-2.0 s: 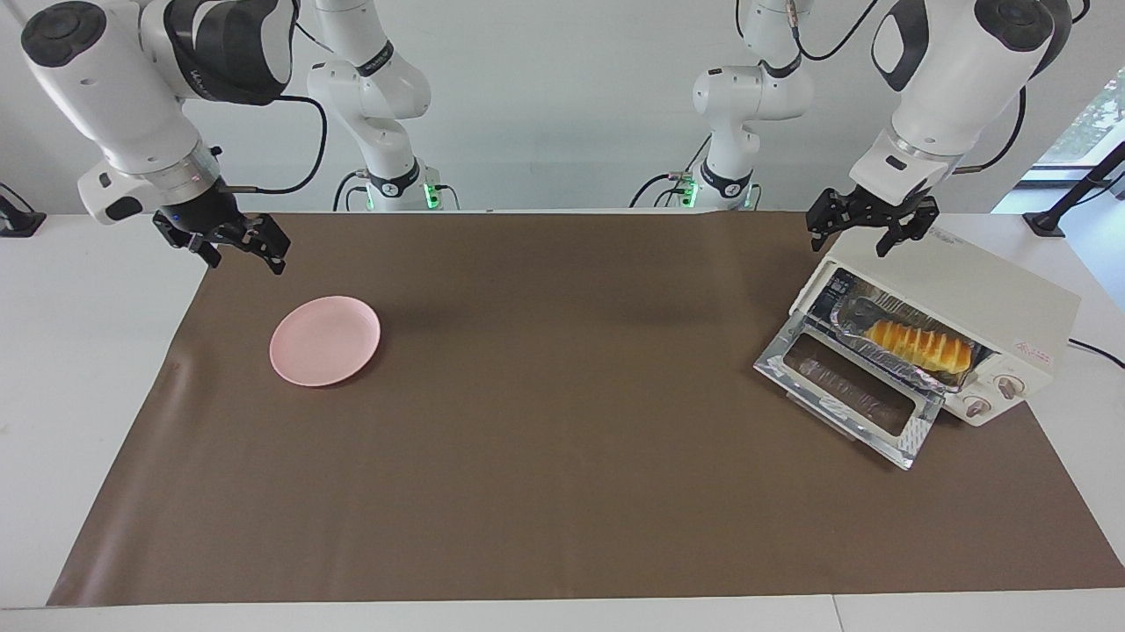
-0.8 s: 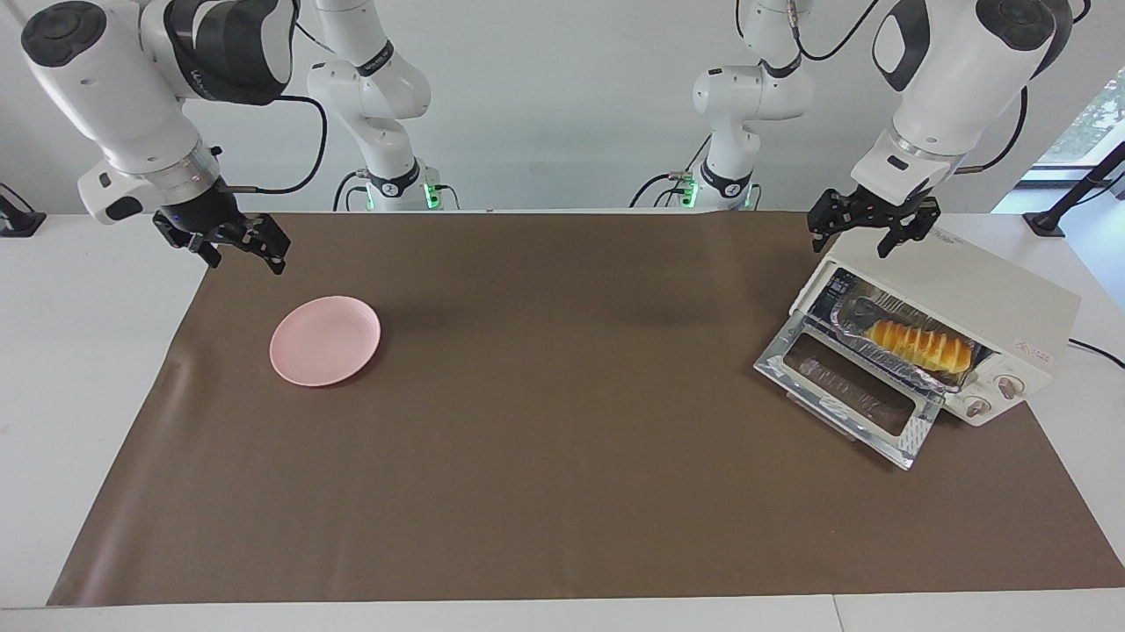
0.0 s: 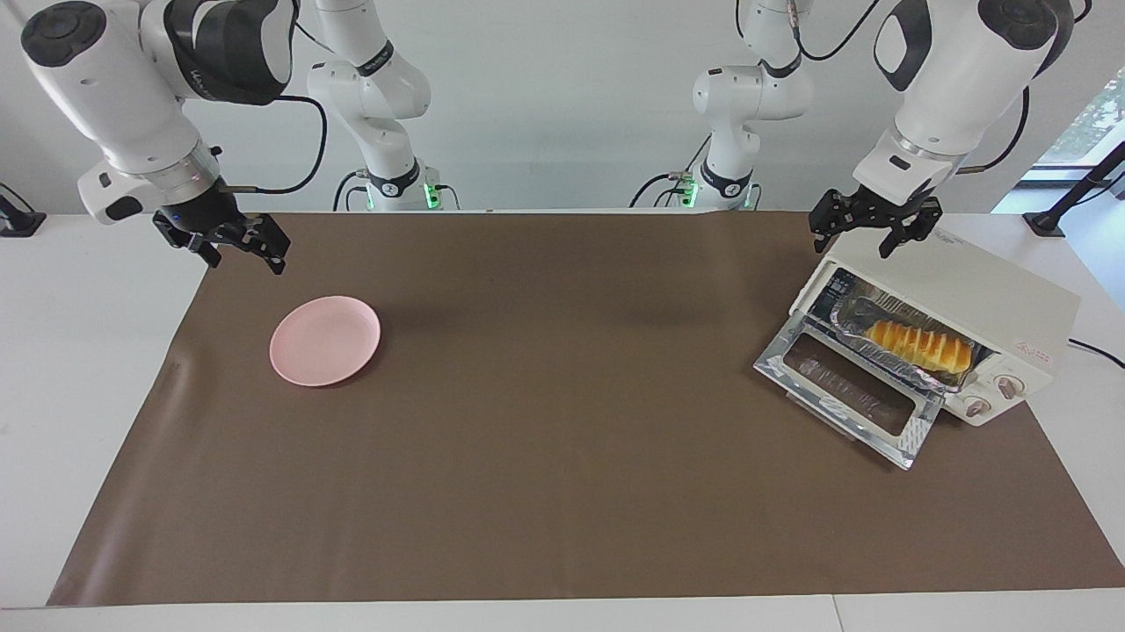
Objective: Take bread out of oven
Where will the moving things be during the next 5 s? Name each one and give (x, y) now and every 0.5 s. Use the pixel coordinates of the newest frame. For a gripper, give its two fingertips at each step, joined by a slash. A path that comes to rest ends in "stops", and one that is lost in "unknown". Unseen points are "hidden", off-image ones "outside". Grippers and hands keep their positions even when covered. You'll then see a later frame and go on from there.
robot's left gripper: (824, 248)/(885, 252) (823, 257)/(884, 261) (831, 308)/(889, 303) (845, 359)/(892, 332) (848, 380)/(886, 344) (849, 388)/(881, 349) (850, 390)/(881, 350) (856, 390)/(887, 348) (860, 388)/(892, 347) stops

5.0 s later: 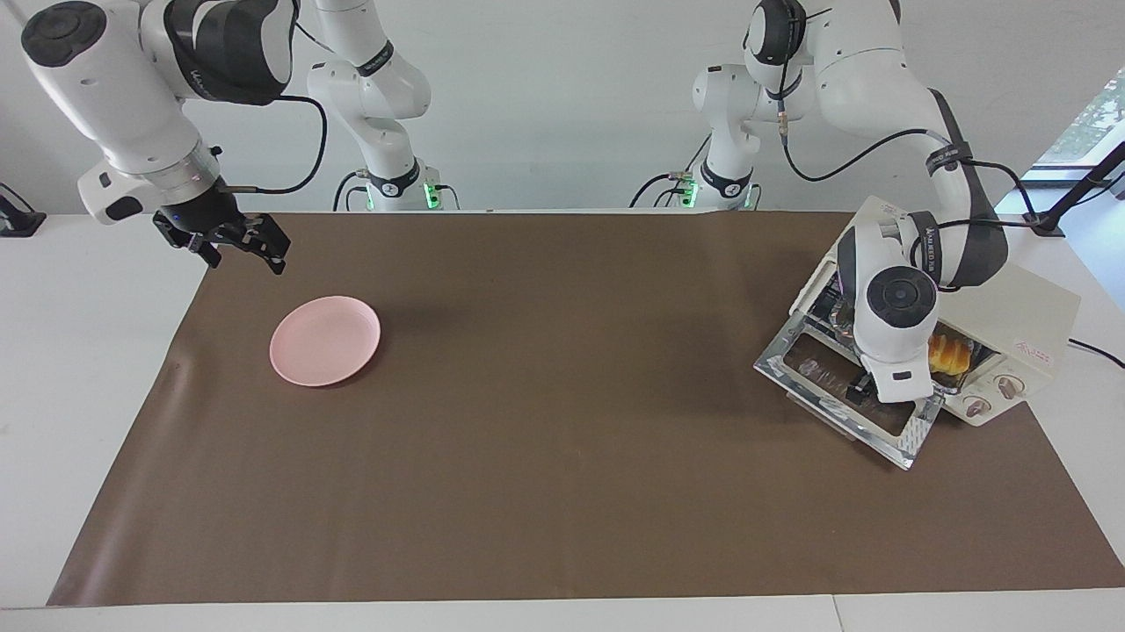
ridged golden bread: (919, 346) (919, 346) (919, 346) (918, 350) (907, 362) (890, 377) (818, 393) (744, 395) (677, 388) (623, 391) (590, 395)
aluminium foil tray: (903, 342) (903, 342) (903, 342) (902, 346) (891, 357) (877, 368) (804, 372) (731, 374) (670, 367) (628, 375) (597, 381)
robot's left gripper: (866, 393)/(896, 353) (869, 393)/(897, 354) (872, 391)/(898, 355) (878, 384)/(892, 365) (883, 375)/(884, 375) (853, 396)/(854, 395) (778, 402)/(779, 401) (698, 397)/(699, 396) (632, 383)/(632, 382) (581, 384)/(581, 384) (555, 384)/(556, 384)

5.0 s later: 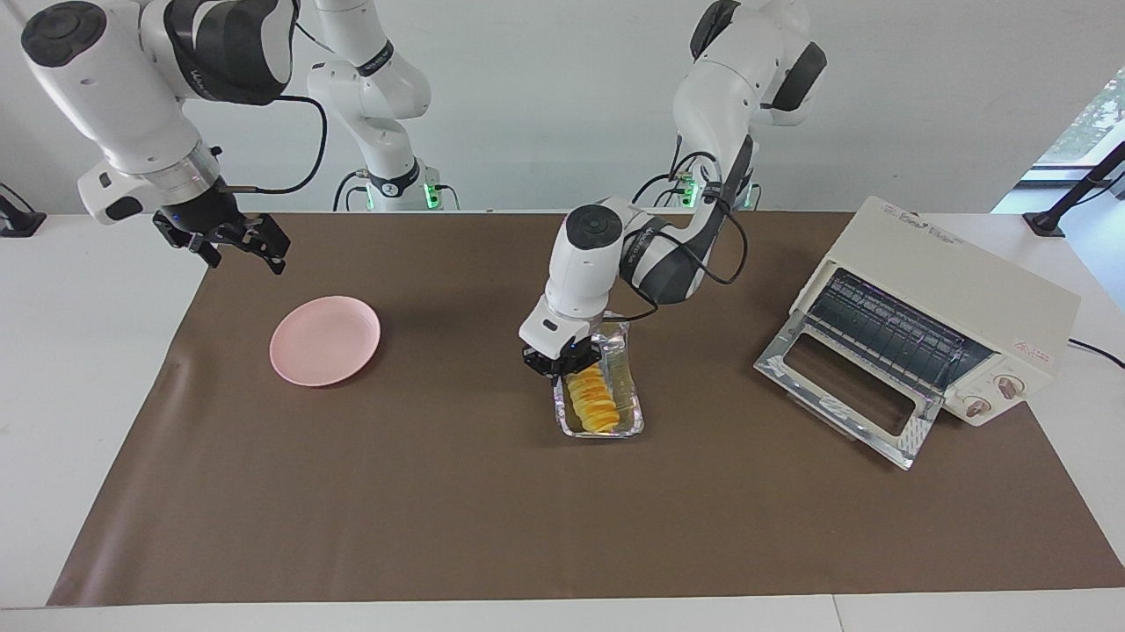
ridged golden bread: (589, 395) (566, 393) (562, 389) (574, 389) (589, 390) stops
aluminium foil tray: (596, 381) (572, 379) (567, 375) (578, 374) (592, 374) stops
robot's left gripper: (554, 384)/(554, 384) (534, 383)/(535, 383) (518, 379)/(533, 379) (516, 380)/(565, 377) (530, 372)/(580, 367) (587, 355)/(638, 343) (686, 333)/(739, 318) (756, 292)/(813, 282) (796, 266)/(854, 261) (796, 247)/(854, 243) (793, 235)/(851, 231)
robot's right gripper: (218, 262)/(278, 269) (218, 262)/(278, 269) (218, 262)/(278, 269) (218, 262)/(278, 269) (218, 262)/(277, 269) (225, 253)/(285, 258) (273, 286)/(336, 280) (404, 344)/(464, 327) (500, 376)/(552, 364) (509, 390)/(558, 384) (515, 391)/(562, 386)

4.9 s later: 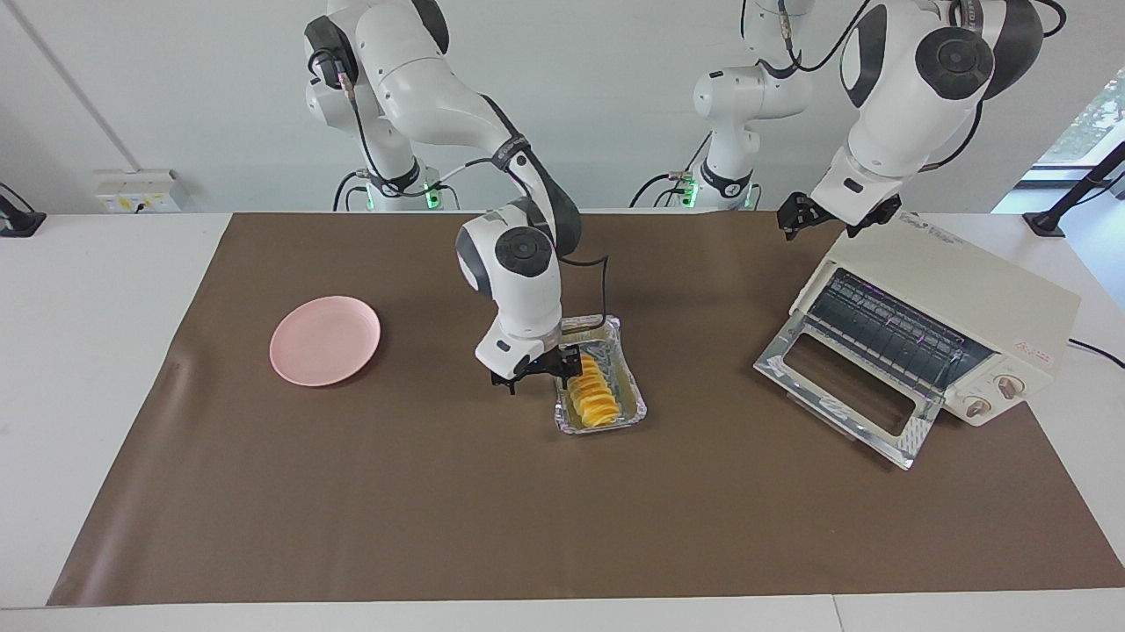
ridged golden bread: (589, 390) (589, 390) (585, 391) (535, 402) (399, 418) (332, 444) (313, 454) stops
aluminium foil tray: (592, 374) (592, 374) (589, 376) (540, 387) (397, 401) (329, 428) (310, 438) stops
robot's right gripper: (514, 391)/(561, 386) (519, 387)/(559, 383) (550, 380)/(552, 380) (508, 390)/(509, 389) (358, 406)/(359, 405) (280, 436)/(281, 435) (273, 444)/(274, 444) (263, 449)/(282, 443) (281, 455)/(338, 438) (284, 469)/(339, 454) (304, 468)/(336, 460)

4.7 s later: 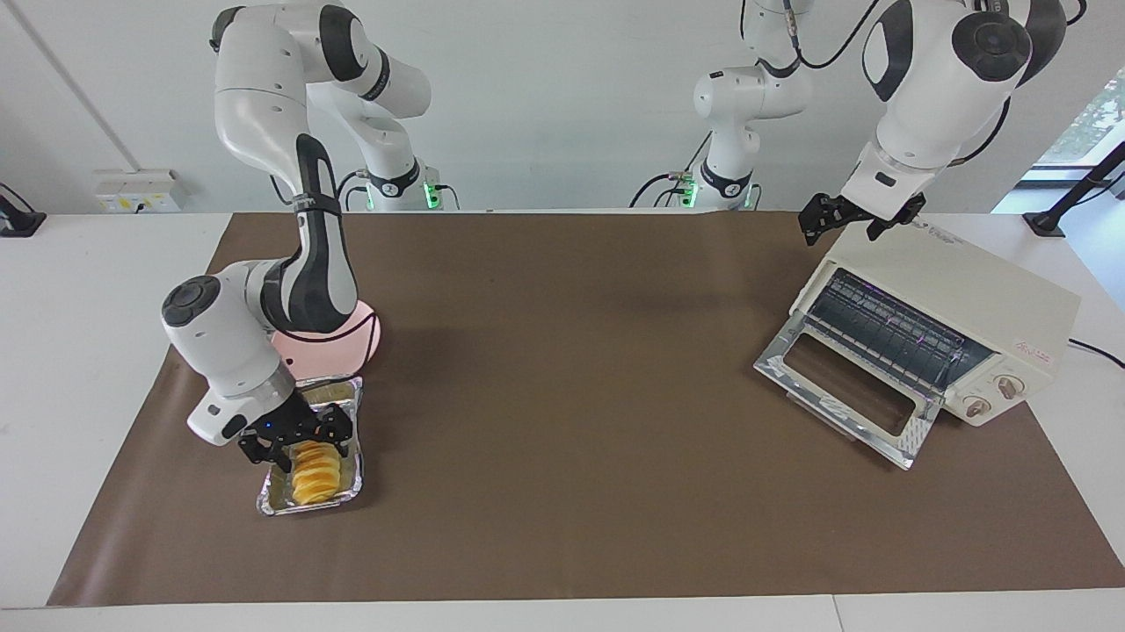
ridged golden bread: (315, 462) (322, 446) (327, 415) (328, 359) (324, 329) (311, 327) (324, 335) (326, 341) stops
robot's right gripper: (290, 468)/(343, 454) (316, 464)/(328, 461) (318, 416)/(323, 415) (329, 349)/(334, 348) (315, 324)/(319, 323) (303, 329)/(307, 328) (320, 332)/(324, 331) (321, 341)/(325, 341) (313, 343)/(343, 337) (279, 335)/(331, 324) (239, 294)/(298, 286)

